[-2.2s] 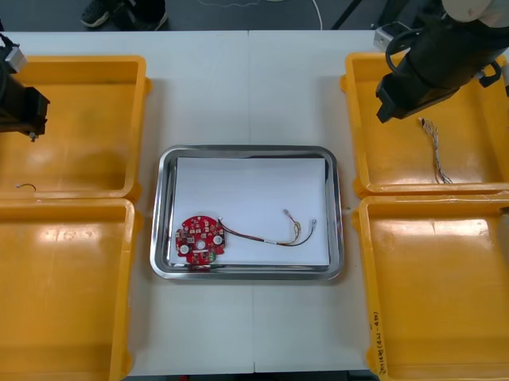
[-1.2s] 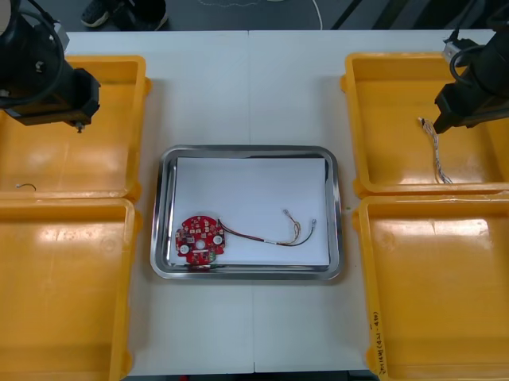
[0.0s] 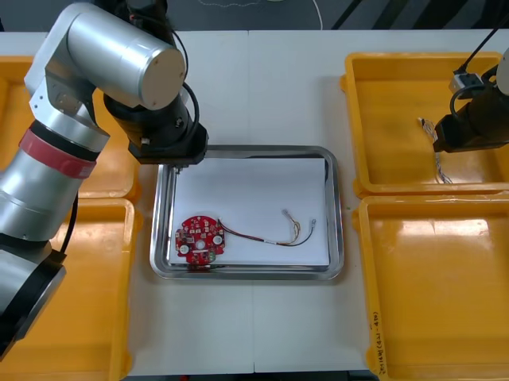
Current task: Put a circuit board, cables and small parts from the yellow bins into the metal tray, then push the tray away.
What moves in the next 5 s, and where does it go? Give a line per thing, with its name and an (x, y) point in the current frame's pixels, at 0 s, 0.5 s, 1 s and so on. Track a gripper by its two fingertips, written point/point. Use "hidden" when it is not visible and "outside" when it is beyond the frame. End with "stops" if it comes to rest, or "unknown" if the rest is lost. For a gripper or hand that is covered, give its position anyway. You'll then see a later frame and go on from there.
small silver motor with wires: (176, 164) (192, 169) (190, 177) (190, 183) stops
black and white twisted cable: (435, 149) (435, 149) (435, 149) (435, 149) (435, 149) (435, 149) (435, 151) (433, 148) (425, 141) (400, 134) (360, 139)
left gripper: (173, 165)/(184, 166) (189, 170)/(200, 170) (186, 177)/(197, 177) (184, 183)/(198, 183) (177, 182)/(206, 182) (177, 176)/(209, 177) (149, 146)/(186, 146) (104, 130)/(141, 128) (63, 126)/(98, 122) (33, 131)/(69, 125) (14, 136)/(49, 133)
right gripper: (436, 151)/(465, 146) (437, 162)/(466, 157) (434, 155)/(463, 150) (431, 155)/(459, 150) (428, 157)/(453, 153) (431, 157)/(445, 155) (432, 158)/(439, 157) (431, 151)/(436, 151) (423, 141)/(429, 141) (399, 133)/(404, 133) (358, 139)/(364, 139)

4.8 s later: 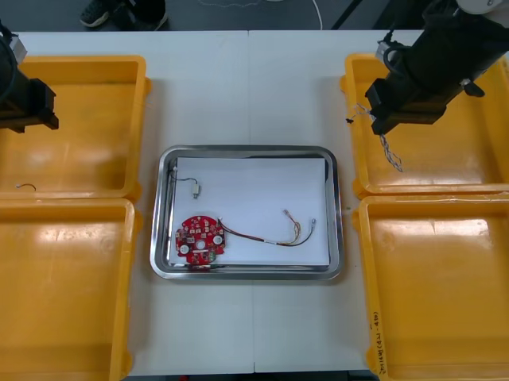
small silver motor with wires: (29, 189) (29, 189) (29, 189) (29, 189) (29, 189) (29, 189) hidden (36, 182) (44, 159) (53, 156) (71, 155)
black and white twisted cable: (378, 134) (334, 145) (293, 156) (272, 176) (261, 191) (260, 200) stops
left gripper: (19, 132)/(55, 129) (9, 144)/(43, 140) (9, 160)/(42, 158) (11, 175)/(44, 173) (13, 187)/(44, 185) (15, 190)/(41, 189) (23, 187)/(32, 187) (27, 175)/(35, 175) (27, 150)/(35, 150) (36, 148)/(45, 148) (38, 145)/(51, 145)
right gripper: (375, 133)/(381, 133) (335, 148)/(340, 148) (304, 164)/(309, 165) (281, 186)/(284, 190) (271, 199)/(273, 204) (268, 202)/(270, 211) (266, 196)/(273, 221) (270, 195)/(278, 221) (289, 176)/(297, 198) (317, 172)/(323, 182) (344, 175)/(350, 179)

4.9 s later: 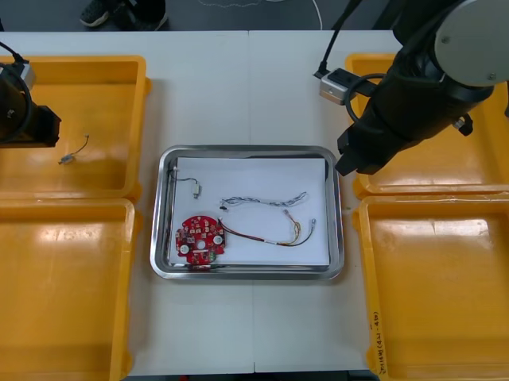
small silver motor with wires: (72, 155) (71, 155) (71, 155) (71, 155) (71, 155) (71, 155) hidden (57, 167) (52, 160) (41, 148) (31, 134)
left gripper: (41, 146)/(50, 146) (23, 142)/(53, 142) (22, 148)/(54, 144) (34, 152)/(64, 148) (46, 156)/(75, 151) (55, 159)/(83, 154) (54, 167)/(81, 163) (59, 167)/(72, 165) (58, 159)/(68, 157) (50, 149)/(61, 147) (45, 136)/(56, 135)
right gripper: (338, 171)/(344, 174) (370, 192)/(375, 198) (394, 221)/(398, 227) (408, 227)/(412, 233) (422, 233)/(425, 239) (434, 237)/(437, 243) stops

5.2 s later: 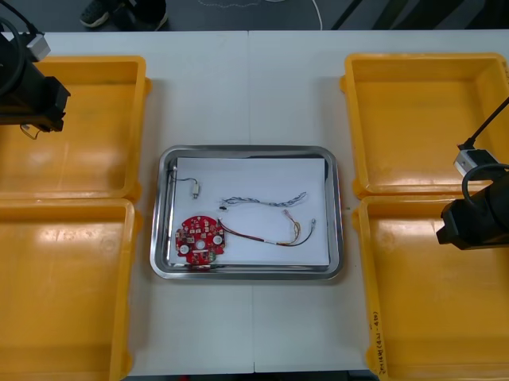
small silver motor with wires: (28, 129) (73, 129) (119, 129) (171, 154) (192, 177) (199, 183) (203, 187) (206, 189) (215, 190) stops
left gripper: (44, 131)/(55, 130) (85, 131)/(96, 130) (126, 132)/(137, 129) (175, 154)/(186, 153) (194, 176)/(204, 176) (201, 181)/(211, 181) (204, 185)/(215, 185) (203, 187)/(217, 187) (195, 187)/(224, 186) (182, 171)/(214, 170) (132, 152)/(165, 148)

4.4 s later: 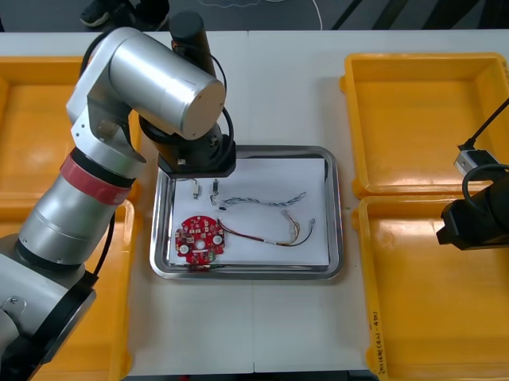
left gripper: (192, 175)/(224, 174) (142, 155)/(175, 153) (92, 136)/(127, 131) (48, 140)/(83, 136) (8, 158)/(44, 158) outside outside outside outside outside outside
right gripper: (437, 237)/(440, 243) (437, 237)/(440, 243) (437, 237)/(440, 243) (438, 235)/(442, 241) (441, 232)/(445, 238) (417, 237)/(421, 243) (393, 242)/(398, 248) (354, 249)/(358, 254) (311, 258)/(315, 263) (278, 269)/(280, 275) (258, 276)/(259, 281)

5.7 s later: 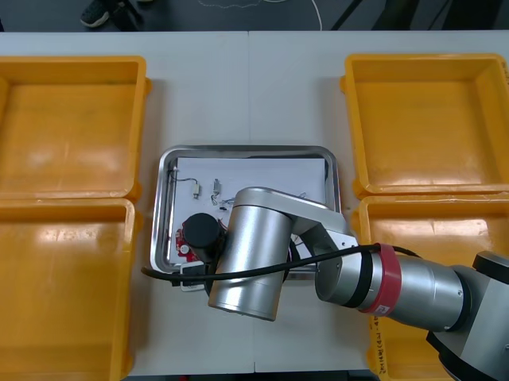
small silver motor with wires: (192, 187) (192, 187) (191, 187) (188, 189) (190, 179) (191, 164) (191, 149) (195, 133) (197, 112) (197, 98) (196, 90)
small silver motor with wires: (216, 190) (216, 190) (215, 190) (211, 191) (213, 181) (214, 165) (213, 150) (217, 134) (220, 113) (219, 100) (218, 91)
black and white twisted cable: (262, 201) (262, 201) (261, 201) (258, 199) (260, 189) (261, 174) (259, 159) (262, 142) (263, 122) (261, 108) (260, 99)
metal tray: (247, 212) (247, 212) (246, 212) (244, 210) (246, 199) (247, 184) (247, 168) (250, 150) (251, 129) (249, 114) (248, 105)
white paper sheet: (251, 211) (251, 211) (250, 211) (246, 210) (248, 199) (249, 184) (248, 169) (251, 152) (253, 131) (251, 116) (250, 107)
red circuit board: (200, 240) (200, 240) (200, 240) (198, 241) (200, 229) (201, 212) (200, 194) (204, 176) (207, 154) (206, 139) (205, 129)
multicoloured branched cable: (274, 234) (274, 234) (274, 234) (272, 232) (273, 221) (274, 205) (273, 188) (275, 170) (276, 148) (274, 133) (273, 124)
right gripper: (252, 282)/(254, 287) (253, 280)/(254, 286) (253, 278)/(254, 284) (252, 275)/(254, 281) (254, 264)/(255, 269) (254, 246)/(256, 251) (254, 227)/(255, 233) (258, 207)/(259, 213) (258, 183)/(260, 189) (257, 166)/(258, 172) (255, 156)/(257, 161)

